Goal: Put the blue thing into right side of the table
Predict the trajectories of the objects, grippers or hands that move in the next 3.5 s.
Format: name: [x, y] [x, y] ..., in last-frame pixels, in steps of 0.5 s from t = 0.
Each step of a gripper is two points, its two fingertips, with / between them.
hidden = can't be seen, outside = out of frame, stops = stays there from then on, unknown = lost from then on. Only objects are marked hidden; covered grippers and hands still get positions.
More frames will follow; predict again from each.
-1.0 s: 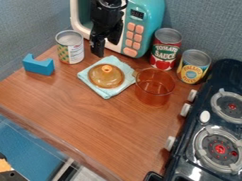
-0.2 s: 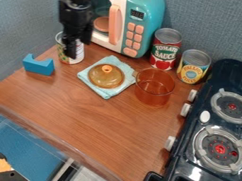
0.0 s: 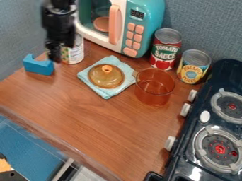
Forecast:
blue arch block: [38, 65] [38, 65] [37, 64] [37, 65] [43, 64] [64, 63] [104, 98] [130, 132]
black robot gripper: [57, 62]/[71, 48] [32, 68]/[45, 53] [29, 74]/[38, 62] [33, 75]/[38, 66] [39, 74]/[44, 64] [58, 74]/[64, 64] [97, 108]/[104, 98] [123, 140]/[130, 130]

